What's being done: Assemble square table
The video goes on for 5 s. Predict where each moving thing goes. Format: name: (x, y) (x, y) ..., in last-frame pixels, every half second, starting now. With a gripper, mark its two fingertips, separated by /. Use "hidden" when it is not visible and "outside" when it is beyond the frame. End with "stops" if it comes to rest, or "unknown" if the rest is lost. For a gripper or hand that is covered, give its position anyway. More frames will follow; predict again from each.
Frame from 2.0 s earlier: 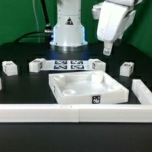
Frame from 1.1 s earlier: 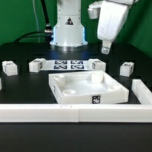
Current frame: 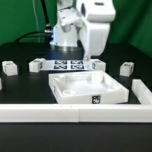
white square tabletop: (87, 87) (87, 87) (87, 87) (87, 87) (88, 87) (89, 87) (90, 86) (96, 89) (102, 91) (108, 93) (108, 93)
gripper: (86, 58)/(81, 47) (78, 64)/(75, 50) (70, 71)/(70, 61) (72, 74)/(68, 65) (70, 75)/(63, 67) (77, 82)/(69, 75) (72, 78)/(71, 78) (72, 78)/(71, 78) (83, 80)/(82, 79) (97, 84)/(97, 83) (97, 86)/(96, 81)

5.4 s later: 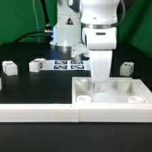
gripper: (97, 89)/(95, 79) (97, 89)/(95, 79) (108, 71)/(110, 63) (112, 66)/(121, 60) (110, 62)/(131, 59) (111, 62)/(135, 61) (114, 61)/(137, 61) (114, 58)/(135, 60) (115, 61)/(136, 63) (116, 67)/(135, 71) (118, 69)/(134, 71)

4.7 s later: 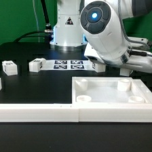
white table leg with tags: (127, 69) (126, 68) (125, 62) (124, 51) (121, 39) (118, 33) (124, 36) (129, 41) (130, 45) (136, 51) (149, 60)
gripper: (116, 68)/(136, 72) (121, 69)/(130, 71) (121, 69)/(130, 71) (118, 44)/(127, 44) (115, 43)/(125, 43) (114, 23)/(126, 22) (115, 31)/(128, 29) (125, 33)/(139, 32) (123, 36)/(136, 35) (123, 35)/(137, 34) (150, 49)/outside

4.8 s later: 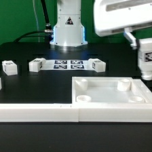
white table leg with tags: (148, 59) (151, 62) (145, 63) (140, 65) (141, 72) (141, 78) (140, 79) (138, 80) (139, 82) (140, 82) (140, 82)
gripper: (140, 47)/outside (147, 49)/outside (134, 51)/(148, 50) (129, 52)/(143, 52) (130, 59)/(144, 58) (135, 64)/(149, 64) (137, 65)/(151, 64) (132, 65)/(146, 65) (133, 70)/(147, 69) (128, 70)/outside (124, 70)/outside

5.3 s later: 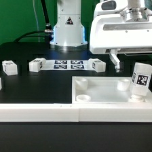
white table leg with tags: (140, 82) (140, 82) (140, 82) (140, 82) (138, 81) (139, 82) (139, 83) (140, 83) (141, 83) (138, 84) (136, 84)
gripper: (124, 70)/outside (126, 73)/outside (120, 73)/(151, 73) (124, 74)/outside (132, 73)/(147, 74) (134, 74)/(145, 76) (136, 74)/(141, 78) (131, 74)/(151, 80) (126, 74)/outside (130, 77)/(149, 78) (132, 77)/(146, 79)

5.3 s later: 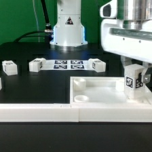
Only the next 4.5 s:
white table leg with tags: (135, 84) (139, 84) (139, 84) (139, 84) (139, 84) (137, 84) (139, 85) (139, 85) stops
gripper: (133, 77)/(142, 81) (141, 78)/(144, 82) (133, 76)/outside (125, 77)/outside (121, 79)/outside (130, 79)/(144, 80) (132, 78)/(138, 82) (134, 78)/(137, 82) (131, 77)/outside (123, 78)/outside

